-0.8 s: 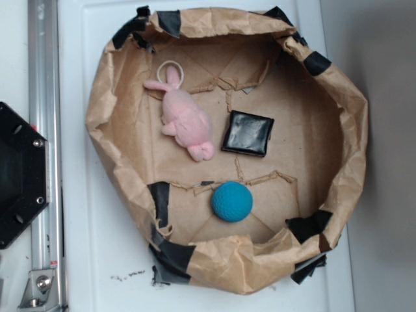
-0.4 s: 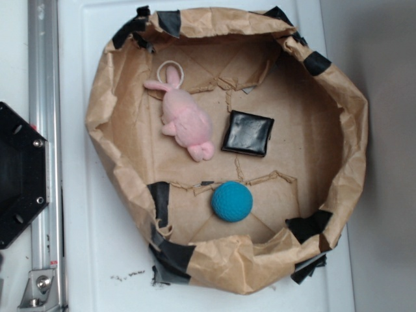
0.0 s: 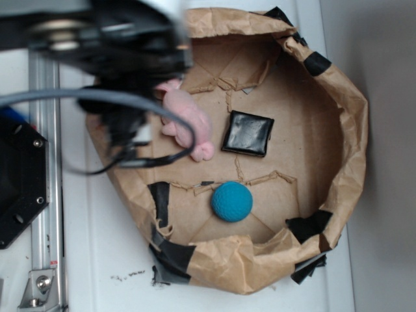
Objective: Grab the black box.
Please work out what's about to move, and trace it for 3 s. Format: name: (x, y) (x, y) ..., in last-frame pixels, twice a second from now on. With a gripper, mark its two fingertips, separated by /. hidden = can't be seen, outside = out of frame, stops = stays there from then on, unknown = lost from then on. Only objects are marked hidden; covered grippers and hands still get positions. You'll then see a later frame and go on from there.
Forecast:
robot's right gripper: (127, 63)/(134, 142) (262, 63)/(256, 125) (251, 115)/(245, 177) (242, 112)/(239, 172) (255, 121)/(249, 172) (245, 117)/(242, 168) (239, 95)/(241, 160)

